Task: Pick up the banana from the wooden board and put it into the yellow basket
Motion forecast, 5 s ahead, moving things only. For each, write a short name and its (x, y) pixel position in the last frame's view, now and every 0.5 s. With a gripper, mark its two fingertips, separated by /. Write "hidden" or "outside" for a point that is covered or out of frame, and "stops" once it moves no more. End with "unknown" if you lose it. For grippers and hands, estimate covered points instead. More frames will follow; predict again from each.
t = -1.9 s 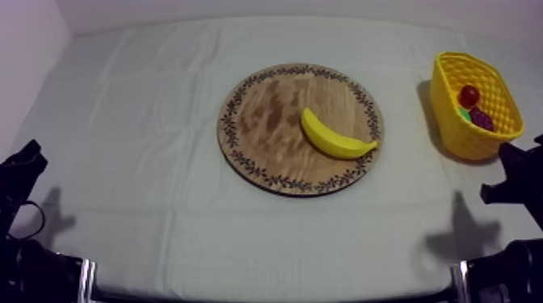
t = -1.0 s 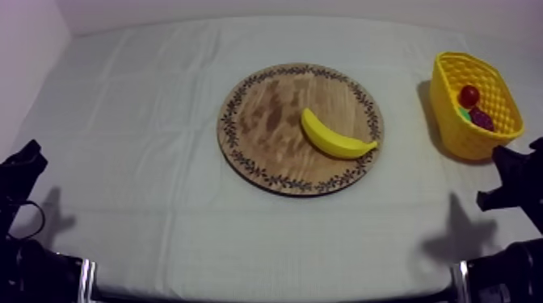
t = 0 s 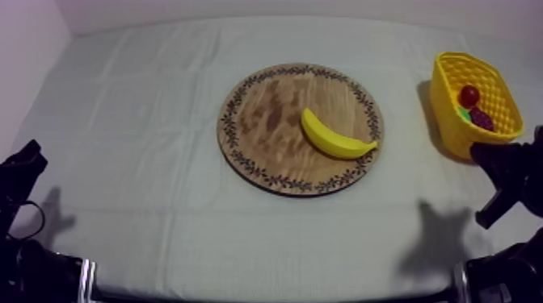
robot's right gripper: (477, 146)/(477, 146) (463, 87)/(464, 87) (408, 49)/(409, 47) (360, 24)/(361, 23) (350, 40)/(375, 16) (341, 73)/(384, 34) (343, 138)/(380, 96) (323, 159)/(358, 119) (310, 159)/(345, 123) (316, 148)/(337, 127) (319, 143)/(332, 129)

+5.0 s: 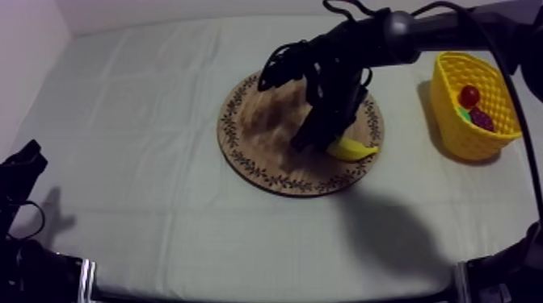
yellow banana: (339, 141) (348, 112) (359, 69) (381, 57) (432, 43) (488, 56) (520, 74) (505, 87) (490, 101) (481, 109) (482, 109)
robot's right gripper: (319, 143)/(332, 129) (329, 118)/(343, 103) (343, 70)/(358, 54) (360, 56)/(377, 43) (414, 34)/(433, 26) (473, 41)/(492, 39) (507, 57)/(525, 58) (481, 70)/(501, 71) (461, 96)/(488, 95) (453, 100)/(495, 98) (457, 89)/(499, 86)

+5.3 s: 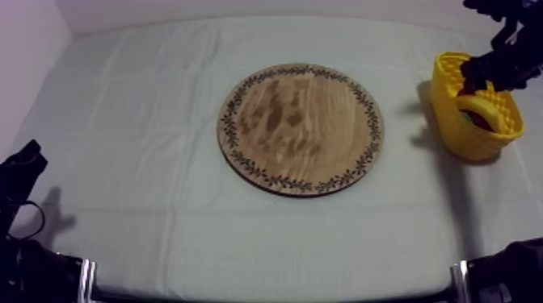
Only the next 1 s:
robot's right gripper: (464, 86)/(498, 82) (484, 99)/(502, 96) (485, 136)/(488, 134)

